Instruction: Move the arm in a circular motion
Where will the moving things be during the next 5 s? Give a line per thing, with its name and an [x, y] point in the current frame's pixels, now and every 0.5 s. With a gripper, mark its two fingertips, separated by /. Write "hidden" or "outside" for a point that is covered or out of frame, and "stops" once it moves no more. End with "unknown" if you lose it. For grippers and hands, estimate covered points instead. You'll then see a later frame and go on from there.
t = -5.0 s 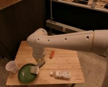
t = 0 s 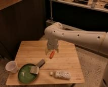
robot's right gripper: [46, 53]/[57, 51] [39, 51]/[49, 48] [43, 48]/[48, 47] [55, 41]/[56, 41] [66, 37]/[67, 37] [71, 42]/[71, 42] [69, 57]/[70, 57] [61, 68]/[61, 68] [46, 64]/[47, 64] [46, 54]/[46, 53] [52, 43]/[53, 43]

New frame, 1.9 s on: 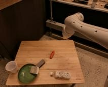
robot's right gripper: [64, 37]/[65, 37] [70, 40]/[71, 40] [70, 54]/[71, 54] [63, 67]/[64, 67] [48, 66]/[49, 66] [45, 55]/[46, 55] [50, 45]/[51, 45] [62, 40]/[62, 40] [75, 46]/[76, 46] [74, 55]/[80, 55] [63, 61]/[75, 59]

